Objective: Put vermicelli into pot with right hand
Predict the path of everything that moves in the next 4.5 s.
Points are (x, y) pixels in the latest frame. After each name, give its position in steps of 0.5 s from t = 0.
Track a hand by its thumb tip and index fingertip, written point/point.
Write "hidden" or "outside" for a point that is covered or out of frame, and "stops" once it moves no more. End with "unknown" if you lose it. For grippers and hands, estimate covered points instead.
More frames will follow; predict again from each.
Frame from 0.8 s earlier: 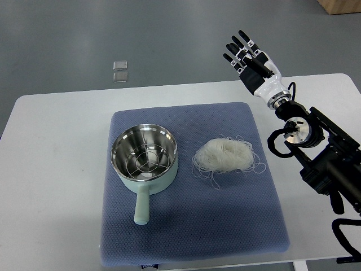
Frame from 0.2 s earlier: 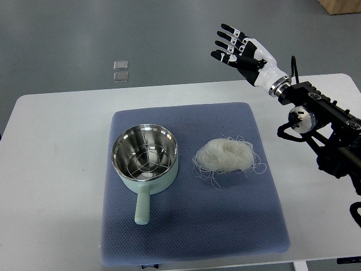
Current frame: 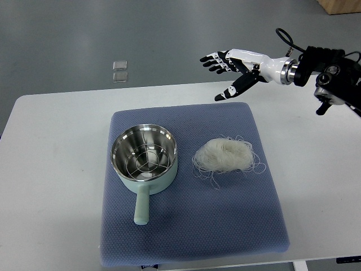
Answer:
white vermicelli bundle: (225, 156) (225, 156) (225, 156) (225, 156) (228, 150) (224, 117) (204, 86) (178, 116) (152, 146) (142, 159)
black and white robot hand: (216, 99)/(201, 60) (260, 124)/(227, 97) (250, 144)/(221, 116) (240, 164)/(216, 135) (237, 158)/(221, 133) (230, 123)/(220, 98) (212, 91)/(199, 63) (186, 120)/(169, 93) (160, 148)/(139, 124) (154, 116)/(135, 89)

